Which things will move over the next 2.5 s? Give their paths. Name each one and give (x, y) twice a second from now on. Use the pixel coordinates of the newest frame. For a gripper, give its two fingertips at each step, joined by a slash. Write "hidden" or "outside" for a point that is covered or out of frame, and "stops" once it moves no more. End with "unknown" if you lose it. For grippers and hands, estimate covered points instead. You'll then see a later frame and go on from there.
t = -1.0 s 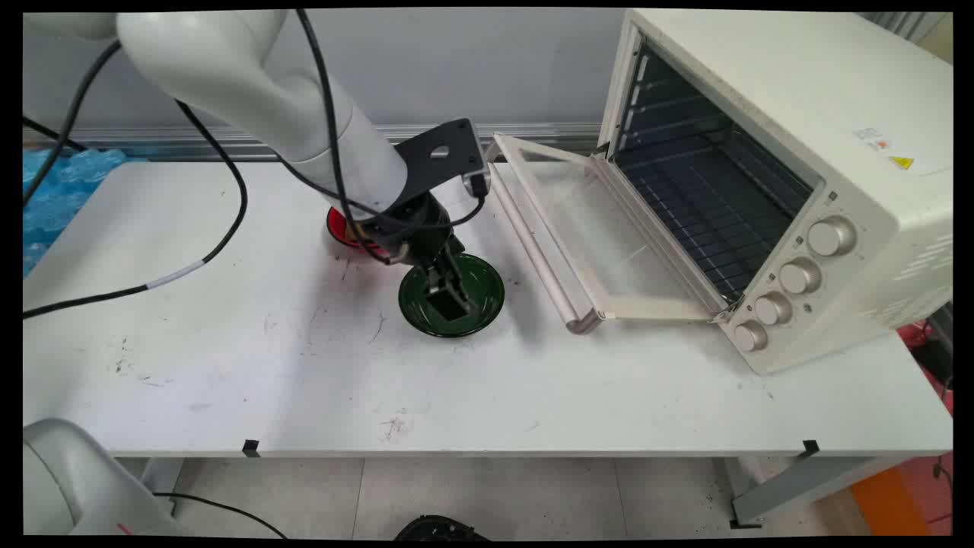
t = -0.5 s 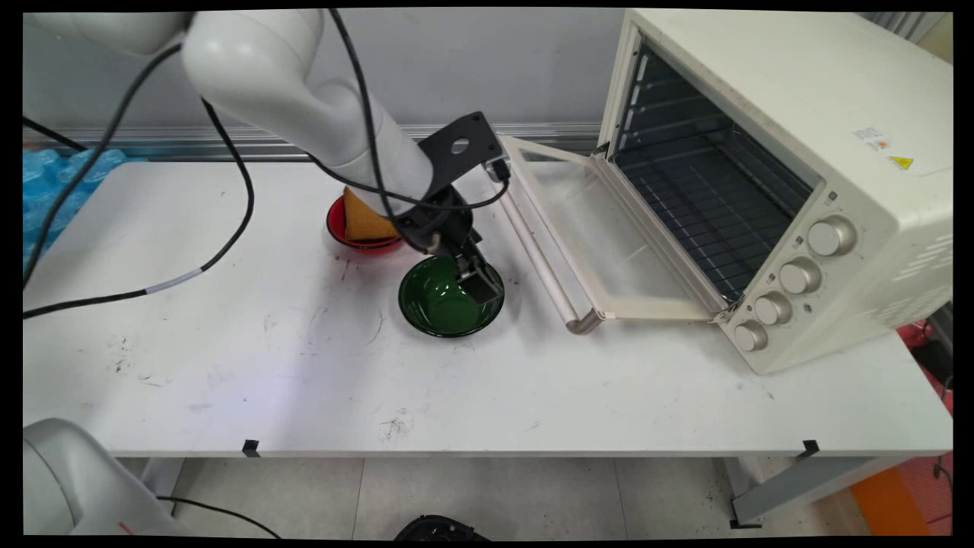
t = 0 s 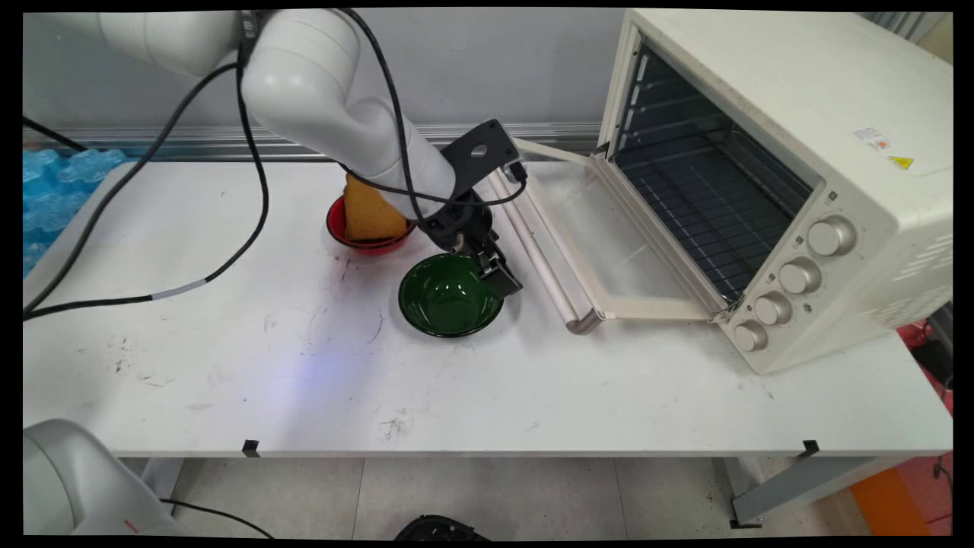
black robot gripper: (508, 294)/(517, 283) (511, 287)/(520, 276) (511, 273)/(521, 262) (518, 265)/(527, 255) (526, 260)/(535, 249) (534, 254)/(543, 244)

